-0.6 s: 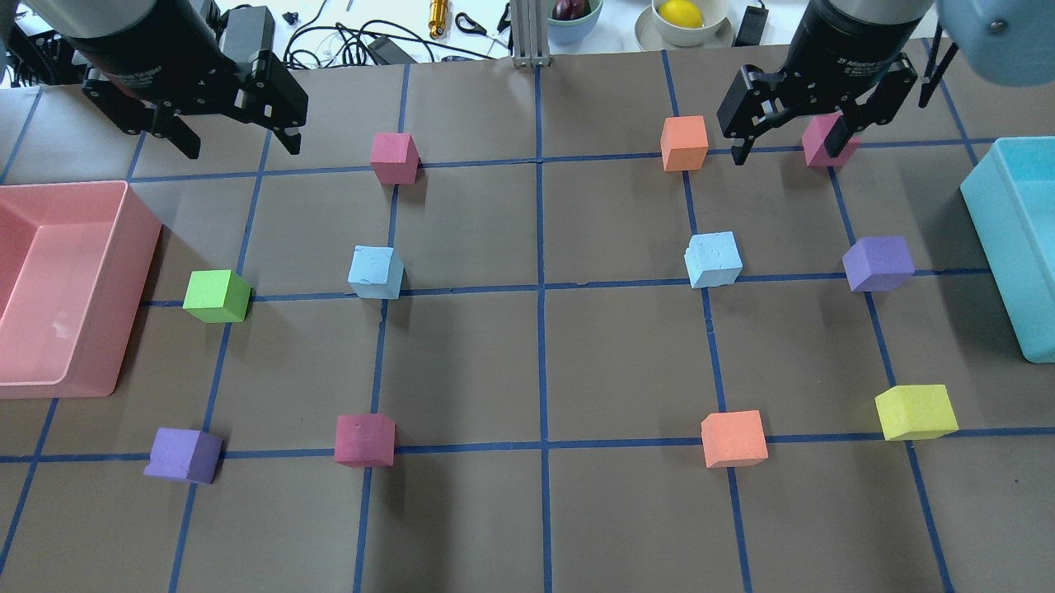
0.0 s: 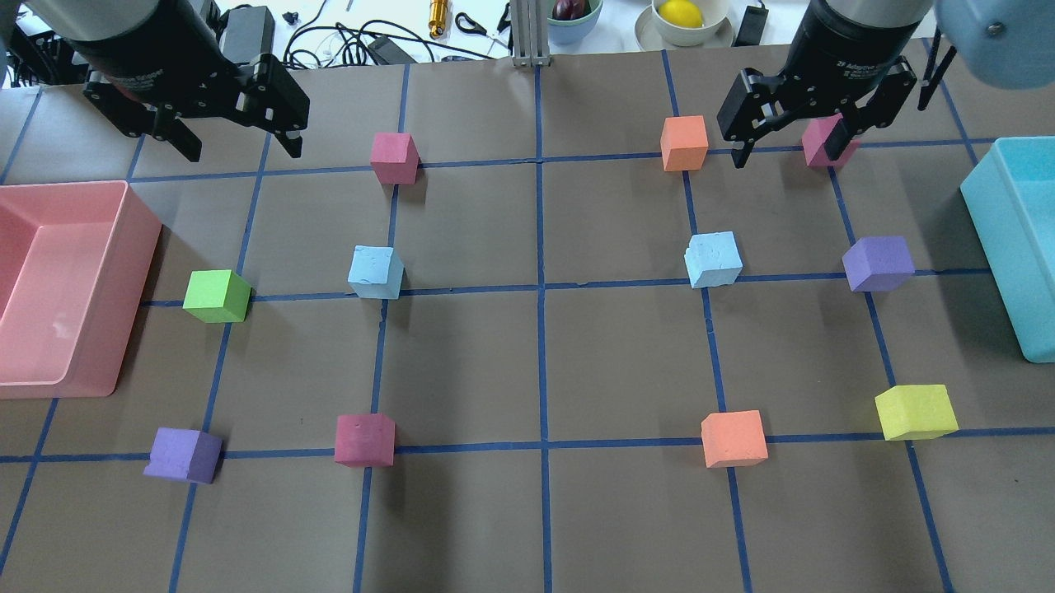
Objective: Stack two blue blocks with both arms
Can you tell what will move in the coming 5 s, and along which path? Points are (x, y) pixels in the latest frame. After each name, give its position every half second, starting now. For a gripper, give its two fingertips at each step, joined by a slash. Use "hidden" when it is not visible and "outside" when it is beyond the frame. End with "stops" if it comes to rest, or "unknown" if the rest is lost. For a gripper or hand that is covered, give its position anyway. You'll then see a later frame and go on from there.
light blue block: (376, 272) (376, 272) (376, 272) (376, 272) (377, 272) (377, 260) (394, 243) (437, 240) (495, 254) (530, 263) (535, 262)
light blue block: (712, 259) (712, 259) (712, 259) (702, 258) (654, 256) (571, 266) (537, 278) stops
robot's left gripper: (206, 156)/(298, 152) (245, 195)/(328, 189) (311, 221)/(376, 216) (340, 256)/(398, 253) (355, 281)/(401, 280) (364, 271)/(395, 271) (373, 241)/(406, 242) (416, 240)/(450, 239) (479, 261)/(514, 258) (516, 270)/(551, 266) (521, 274)/(554, 271)
robot's right gripper: (739, 162)/(825, 155) (722, 195)/(795, 189) (694, 246)/(753, 240) (690, 265)/(737, 261) (642, 252)/(675, 251) (537, 275)/(569, 277) (515, 274)/(570, 278) (522, 229)/(591, 234) (599, 177)/(681, 182) (665, 188)/(749, 189) (686, 201)/(770, 199)

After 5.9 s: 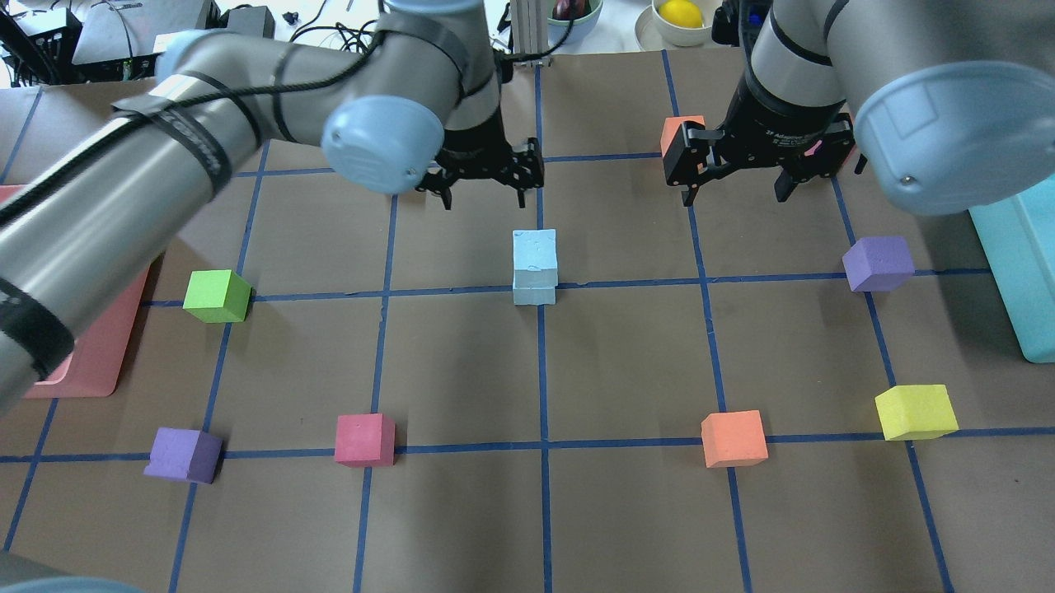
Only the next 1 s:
robot's left gripper: (449, 205)/(517, 202) (311, 152)/(387, 149) (260, 151)/(346, 148)

